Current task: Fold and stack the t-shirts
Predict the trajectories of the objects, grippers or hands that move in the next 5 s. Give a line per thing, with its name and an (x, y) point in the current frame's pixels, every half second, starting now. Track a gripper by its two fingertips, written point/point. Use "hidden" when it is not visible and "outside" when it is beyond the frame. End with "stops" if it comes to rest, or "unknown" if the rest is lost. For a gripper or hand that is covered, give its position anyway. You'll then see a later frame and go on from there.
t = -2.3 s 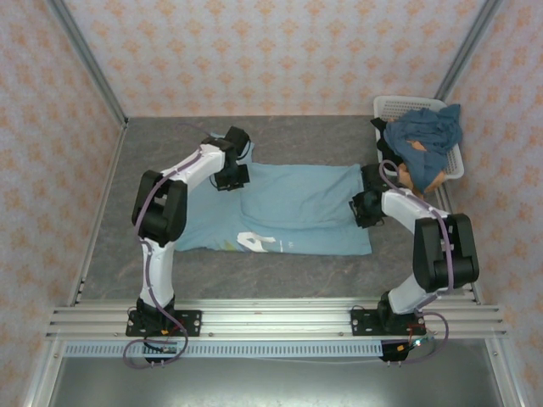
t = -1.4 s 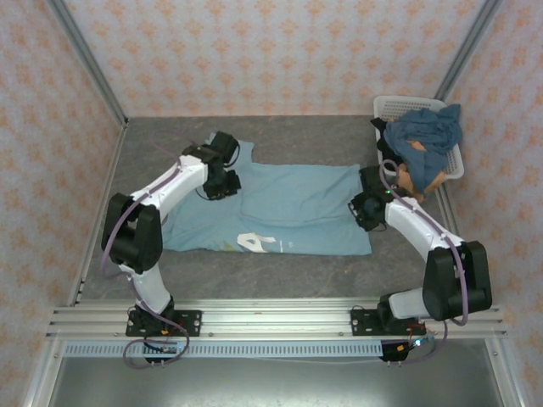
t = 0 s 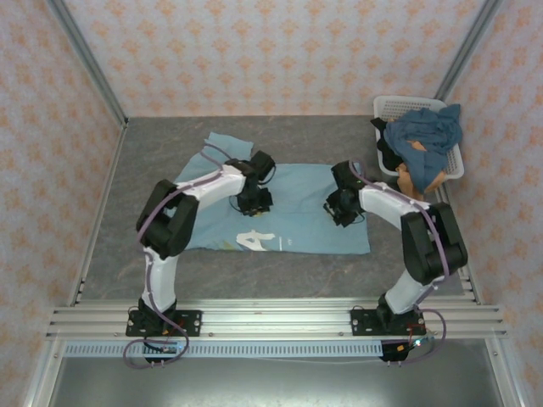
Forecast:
robot's left gripper: (261, 213)/(265, 212) (187, 235)/(192, 231) (173, 240)/(180, 235) (162, 236)/(172, 229) (170, 231)/(179, 225) (171, 224)/(173, 222) (166, 223)/(175, 218) (175, 225)/(175, 225) (174, 217)/(174, 216) (179, 216)/(189, 212) (178, 237)/(184, 233)
robot's right gripper: (326, 213)/(331, 218) (342, 236)/(350, 243) (349, 247)/(360, 254) (354, 249)/(366, 256) (355, 249)/(367, 256) (355, 249)/(367, 257) (355, 250)/(367, 257) (355, 249)/(368, 256) (356, 248)/(368, 255) (354, 229)/(367, 237) (340, 235)/(353, 241)

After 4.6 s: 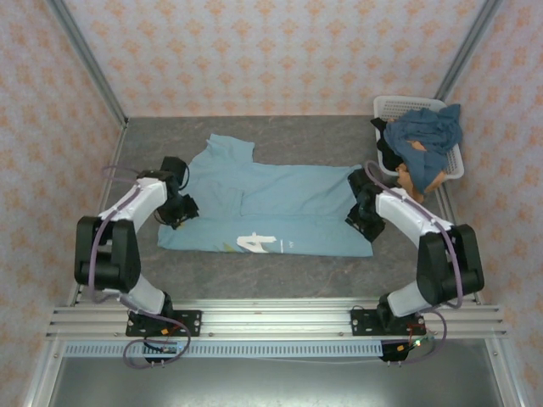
light blue printed t-shirt: (264, 205) (256, 209) (253, 223) stops
robot's left gripper: (184, 224)/(193, 219) (176, 241)/(183, 236) (171, 254)/(178, 248) (185, 161)/(193, 154) (204, 142)/(213, 136) (206, 149)/(215, 145) (207, 154)/(207, 154) (213, 143)/(213, 143) (208, 140)/(209, 140) stops
robot's right gripper: (352, 228)/(365, 236) (340, 236)/(353, 242) (346, 249)/(360, 256) (340, 182)/(354, 189) (340, 176)/(353, 181) (338, 176)/(351, 182) (338, 181)/(351, 187) (341, 180)/(354, 185) (342, 178)/(353, 182) (349, 181)/(352, 182) (352, 178)/(352, 178)

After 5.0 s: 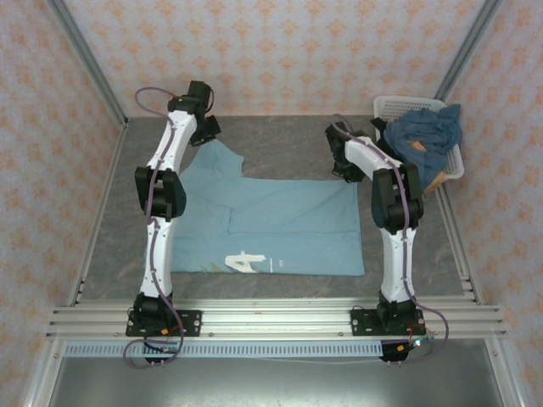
light blue printed t-shirt: (253, 222) (253, 224) (255, 236) (255, 239) stops
robot's left gripper: (210, 139)/(210, 139) (195, 159)/(195, 159) (170, 197)/(171, 197) (165, 225)/(165, 225) (161, 243)/(161, 243) stops
robot's right gripper: (352, 178)/(352, 178) (355, 180)/(355, 180) (360, 202)/(360, 202) (359, 210)/(360, 210) (359, 215)/(360, 215) (358, 231)/(363, 232) (357, 231)/(367, 234) (358, 230)/(368, 238) (354, 229)/(360, 237) (359, 233)/(359, 234) (358, 249)/(361, 252)

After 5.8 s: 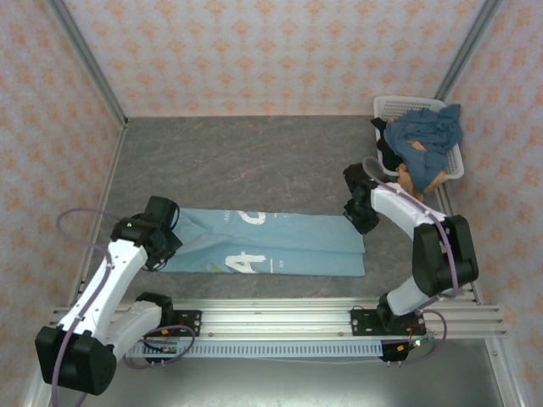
light blue printed t-shirt: (255, 242) (253, 242) (254, 238) (255, 234) (256, 231) stops
robot's left gripper: (165, 254)/(165, 254) (161, 246)/(176, 236) (167, 216)/(177, 209) (165, 214)/(165, 214) (162, 201)/(162, 201) (148, 218)/(160, 211) (166, 275)/(179, 266) (179, 285)/(187, 271) (186, 275)/(189, 265) (184, 286)/(187, 273) (186, 281)/(188, 273)
robot's right gripper: (350, 222)/(357, 228) (342, 221)/(349, 225) (340, 210)/(346, 213) (343, 208)/(345, 209) (343, 198)/(344, 198) (339, 192)/(348, 197) (324, 198)/(335, 202) (323, 201)/(334, 205) stops

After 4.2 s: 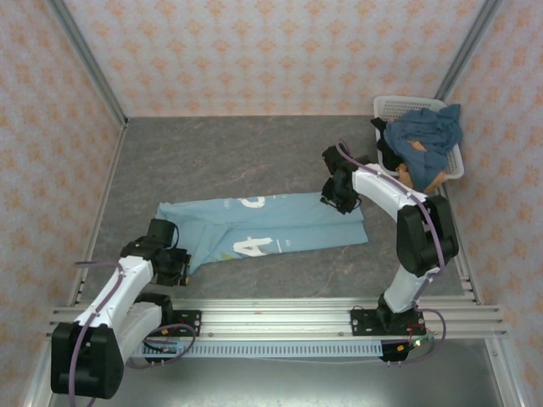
robot's left gripper: (186, 279)/(189, 267) (185, 286)/(187, 273) (189, 269)/(189, 266) (185, 270)/(185, 269) (190, 278)/(190, 278) (187, 250)/(188, 249) (172, 248)/(172, 248) (165, 244)/(165, 243) (153, 245)/(167, 234) (160, 224)/(169, 215) (161, 230)/(166, 226)

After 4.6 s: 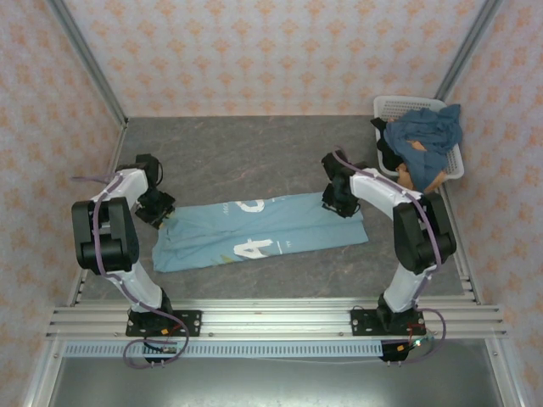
light blue printed t-shirt: (258, 230) (265, 222) (273, 213) (277, 209) (277, 209) (292, 199) (285, 195) stops
robot's left gripper: (162, 225)/(168, 219) (162, 227)/(167, 224) (204, 162)/(210, 157) (190, 156)/(201, 147) (222, 199)/(228, 192) (240, 166)/(245, 159) (255, 149)/(261, 141) (232, 180)/(245, 170) (260, 270)/(275, 263) (263, 277)/(278, 270) (263, 282)/(279, 277)
robot's right gripper: (327, 210)/(335, 212) (324, 209)/(331, 210) (343, 223)/(349, 226) (336, 217)/(344, 222) (323, 211)/(331, 212) (323, 227)/(330, 230) (299, 231)/(306, 236) (319, 223)/(332, 231) (318, 254)/(332, 260) (316, 259)/(330, 264) (315, 263)/(329, 268)

